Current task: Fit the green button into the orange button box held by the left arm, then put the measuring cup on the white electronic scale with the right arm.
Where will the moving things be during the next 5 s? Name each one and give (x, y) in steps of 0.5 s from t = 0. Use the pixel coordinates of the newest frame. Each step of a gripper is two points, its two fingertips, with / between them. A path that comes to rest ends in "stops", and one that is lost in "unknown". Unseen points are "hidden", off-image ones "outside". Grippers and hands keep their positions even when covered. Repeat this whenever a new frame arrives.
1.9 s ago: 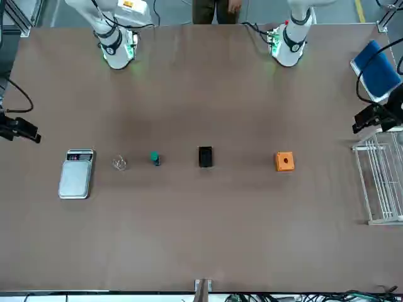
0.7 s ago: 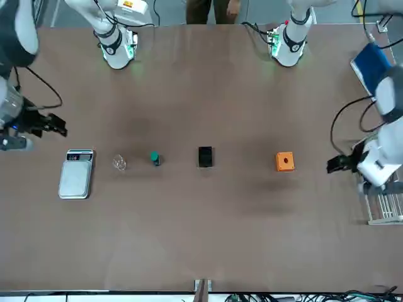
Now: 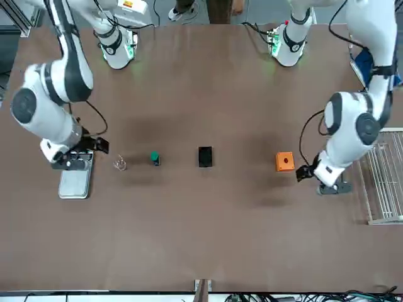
orange button box: (285, 162) (285, 162) (285, 162) (285, 162) (285, 162) (285, 162) (285, 162) (285, 163) (287, 169) (293, 174) (297, 178)
left gripper: (107, 153)/(108, 144) (126, 154)/(127, 145) (144, 156)/(145, 146) (158, 160)/(159, 149) (160, 161)/(163, 150) (159, 163)/(162, 151) (157, 164)/(159, 153) (156, 162)/(158, 156) (157, 162)/(159, 156) (160, 161)/(161, 155) (167, 156)/(169, 150)
right gripper: (298, 181)/(297, 170) (289, 174)/(288, 162) (281, 168)/(280, 155) (279, 167)/(278, 155) (279, 167)/(278, 154) (279, 168)/(278, 153) (280, 169)/(278, 153) (280, 170)/(278, 155) (282, 175)/(279, 159) (288, 179)/(285, 165) (290, 182)/(286, 169)

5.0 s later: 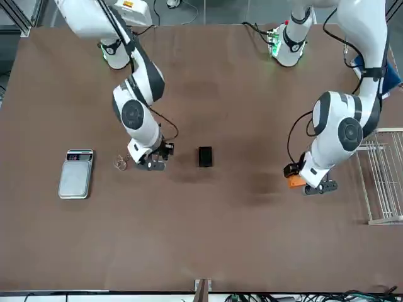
orange button box: (297, 178) (297, 178) (297, 179) (296, 179) (296, 179) (296, 179) (296, 179) (295, 180) (290, 180) (277, 176) (254, 171)
left gripper: (167, 156)/(169, 150) (195, 142)/(196, 137) (207, 151)/(210, 146) (211, 152)/(213, 147) (210, 153)/(212, 148) (209, 154)/(211, 149) (208, 156)/(212, 149) (209, 157)/(213, 149) (207, 159)/(212, 149) (192, 159)/(197, 149) (158, 145)/(163, 134)
right gripper: (290, 182)/(286, 169) (290, 182)/(286, 169) (290, 183)/(286, 169) (289, 183)/(285, 169) (289, 183)/(285, 169) (289, 183)/(285, 170) (289, 184)/(285, 170) (288, 184)/(285, 171) (283, 184)/(279, 170) (270, 181)/(266, 167) (247, 176)/(242, 161)

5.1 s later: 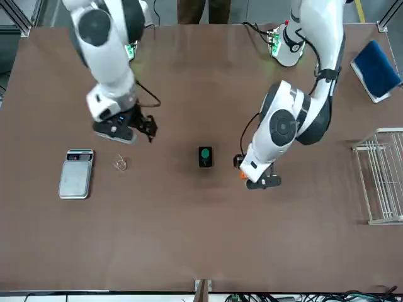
orange button box: (249, 171) (234, 162) (222, 157) (213, 153) (211, 151) (209, 149) (208, 148) (207, 149) stops
left gripper: (150, 142)/(156, 130) (91, 106)/(94, 91) (64, 106)/(66, 94) (46, 110)/(48, 100) (71, 129)/(72, 119) (95, 148)/(97, 138) (114, 164)/(117, 155) (123, 170)/(126, 161) stops
right gripper: (242, 176)/(237, 160) (229, 169)/(227, 154) (218, 164)/(218, 149) (210, 160)/(209, 145) (208, 159)/(208, 144) (207, 157)/(206, 142) stops

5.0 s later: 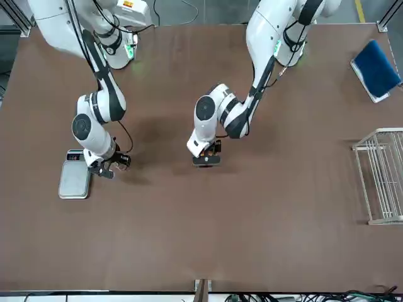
clear measuring cup: (120, 164) (120, 164) (120, 164) (120, 164) (121, 164) (122, 164) (114, 165) (90, 170) (65, 175) (72, 178) (72, 178)
left gripper: (123, 170)/(129, 160) (123, 170)/(128, 160) (123, 169)/(127, 160) (123, 168)/(127, 161) (123, 167)/(127, 161) (123, 166)/(127, 160) (116, 167)/(119, 160) (91, 171)/(94, 164) (67, 175)/(69, 167) (72, 177)/(74, 169) (72, 177)/(74, 169)

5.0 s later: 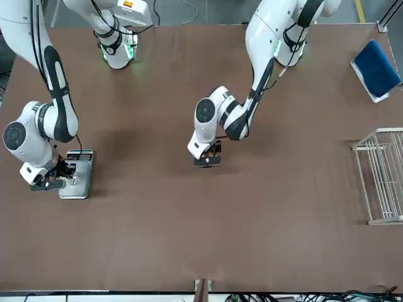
left gripper: (72, 177)/(74, 169) (72, 179)/(75, 169) (74, 180)/(76, 167) (73, 179)/(75, 166) (67, 170)/(68, 159) (60, 161)/(62, 152) (47, 150)/(49, 143) (36, 147)/(38, 140) (38, 144)/(40, 137) (40, 143)/(42, 136) (39, 140)/(41, 133)

